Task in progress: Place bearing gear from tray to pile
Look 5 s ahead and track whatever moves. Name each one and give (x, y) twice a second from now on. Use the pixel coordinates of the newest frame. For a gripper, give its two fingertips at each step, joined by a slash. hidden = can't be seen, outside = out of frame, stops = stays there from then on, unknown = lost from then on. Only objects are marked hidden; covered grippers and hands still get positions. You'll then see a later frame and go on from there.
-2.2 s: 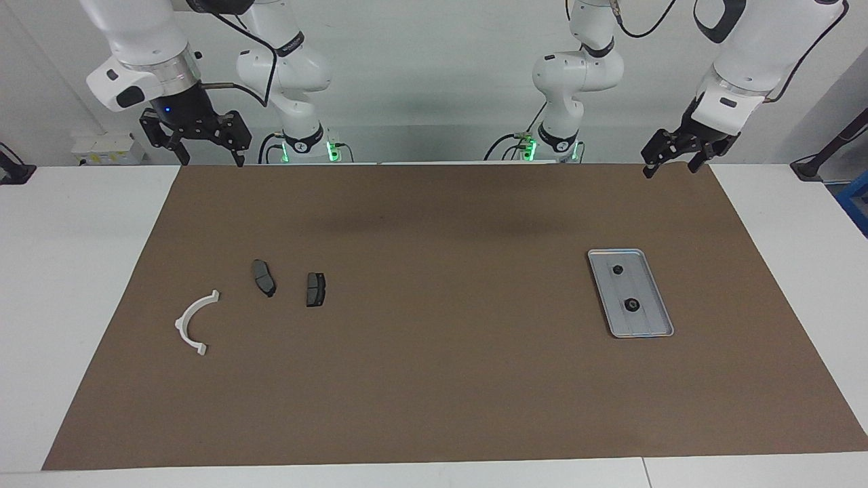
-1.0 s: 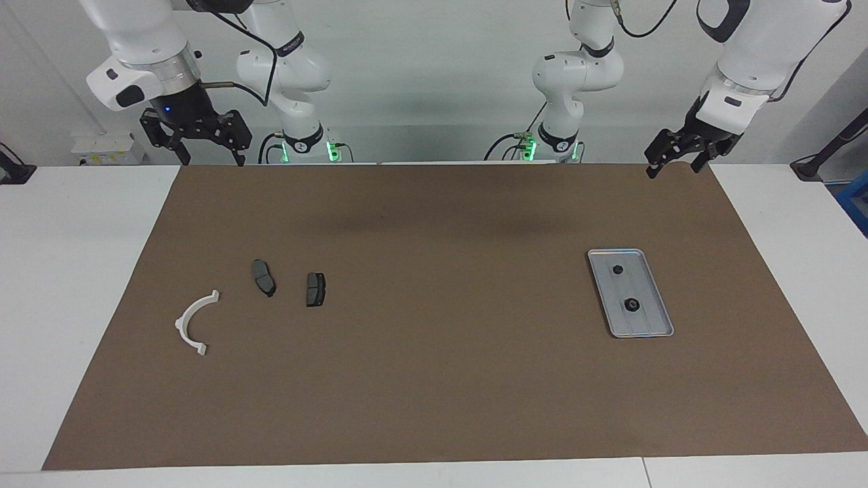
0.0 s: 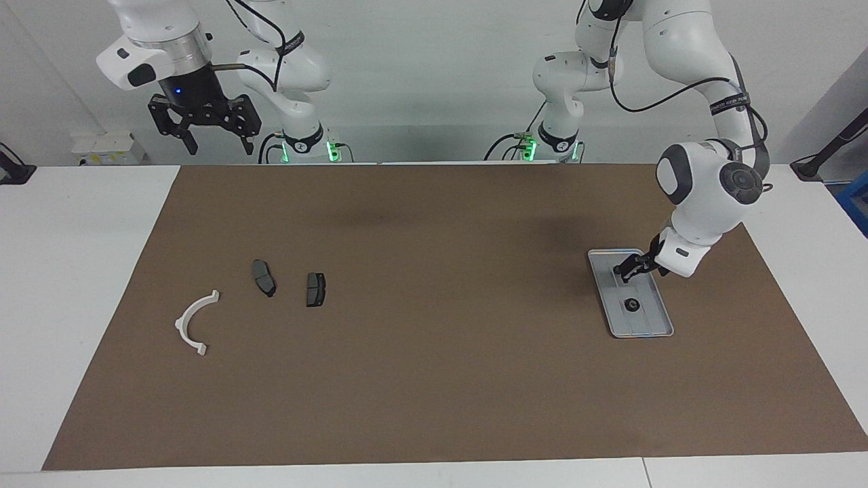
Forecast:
large black bearing gear: (632, 305) (632, 305) (632, 305) (630, 304) (590, 298) (501, 287) (453, 283) stops
robot's left gripper: (629, 277)/(664, 270) (626, 301)/(654, 295) (625, 309)/(650, 304) (624, 309)/(645, 305) (613, 307)/(625, 303) (491, 289)/(503, 283) (448, 291)/(459, 285) (451, 289)/(462, 284) (447, 289)/(469, 277) (515, 262)/(547, 251) (612, 261)/(638, 258)
robot's right gripper: (195, 151)/(247, 151) (196, 151)/(247, 151) (196, 152)/(247, 151) (196, 152)/(248, 150) (197, 153)/(248, 152) (197, 154)/(248, 153) (200, 155)/(251, 155) (247, 176)/(293, 181) (262, 185)/(306, 191) (324, 204)/(364, 213) (404, 224)/(440, 238)

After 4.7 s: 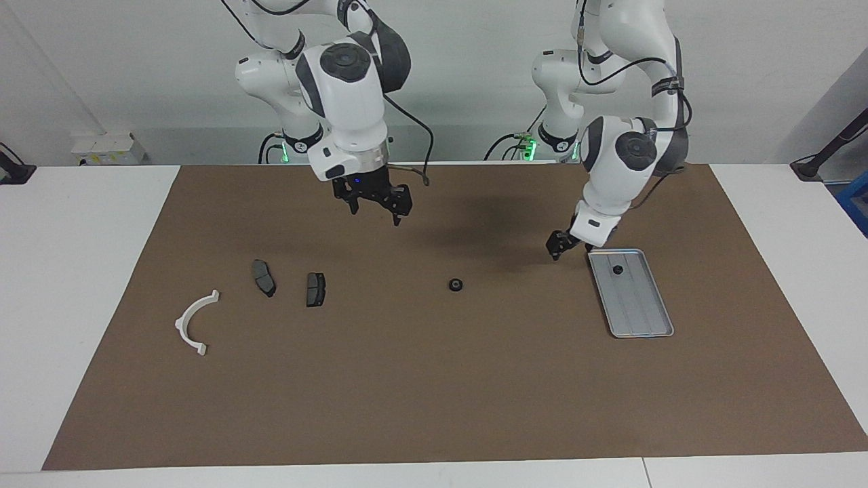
large black bearing gear: (456, 285) (456, 285) (456, 285) (456, 285) (456, 285) (456, 285) (456, 285) (452, 281) (345, 290) (272, 330) (264, 345)
small black bearing gear: (617, 270) (617, 270) (617, 270) (617, 270) (617, 270) (629, 258) (629, 258) (622, 259) (567, 261) (459, 278) (450, 286)
robot's left gripper: (561, 258)/(592, 251) (620, 268)/(642, 265) (613, 271)/(631, 269) (610, 269)/(627, 268) (617, 269)/(625, 268) (628, 259)/(637, 258) (627, 259)/(636, 258) (622, 260)/(630, 258) (572, 264)/(580, 261) (458, 279)/(466, 275) (448, 288)/(455, 284)
robot's right gripper: (367, 215)/(405, 226) (424, 238)/(456, 250) (444, 276)/(474, 289) (442, 284)/(473, 298) (440, 284)/(470, 297) (442, 280)/(472, 293) (449, 285)/(463, 291) (444, 283)/(457, 288) (330, 292)/(347, 293) (264, 333)/(280, 332) (257, 348)/(272, 347)

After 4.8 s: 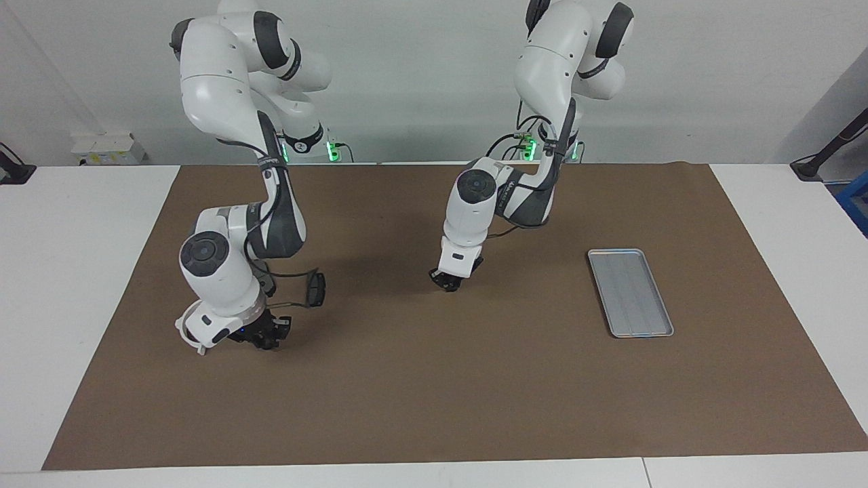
small black bearing gear: (449, 286) (453, 286) (453, 286) (453, 286) (453, 286) (453, 286) (453, 286) (453, 286) (453, 287) (429, 289) (359, 310)
robot's left gripper: (447, 289)/(454, 285) (446, 289)/(461, 282) (526, 273)/(557, 256) (632, 236)/(667, 224) (642, 222)/(677, 210) (640, 209)/(678, 200) (649, 195)/(689, 187) (648, 195)/(687, 187) (643, 193)/(685, 190) (629, 195)/(673, 193) (628, 196)/(673, 194)
robot's right gripper: (259, 344)/(275, 343) (253, 352)/(269, 351) (271, 329)/(310, 330) (404, 264)/(440, 278) (448, 270)/(482, 282) (435, 286)/(468, 300) (436, 285)/(468, 298) (438, 288)/(465, 298) (450, 291)/(459, 294) (442, 288)/(451, 291) (335, 315)/(346, 316)

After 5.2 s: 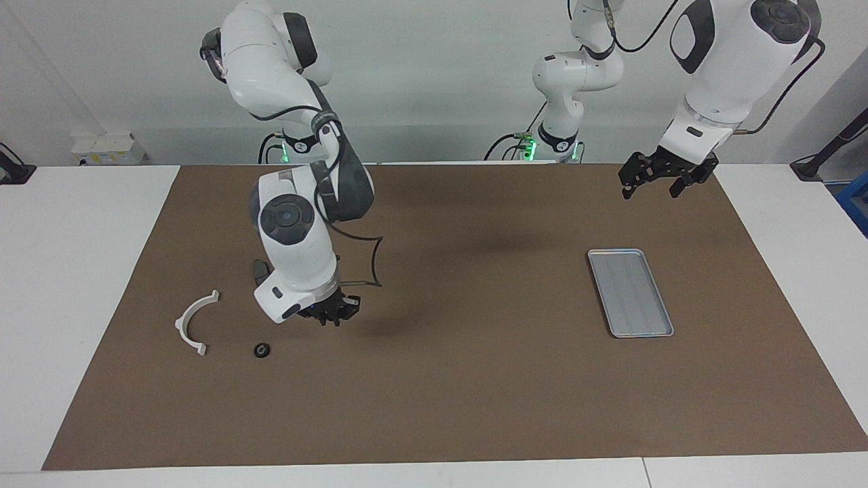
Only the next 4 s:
small black bearing gear: (328, 321) (307, 347) stops
robot's right gripper: (317, 337)/(328, 337) (299, 356)/(309, 355) (293, 356)/(316, 353) (274, 347)/(316, 343) (243, 334)/(287, 331) (214, 258)/(264, 257) (203, 152)/(255, 153) (205, 148)/(256, 148) (208, 166)/(258, 167)

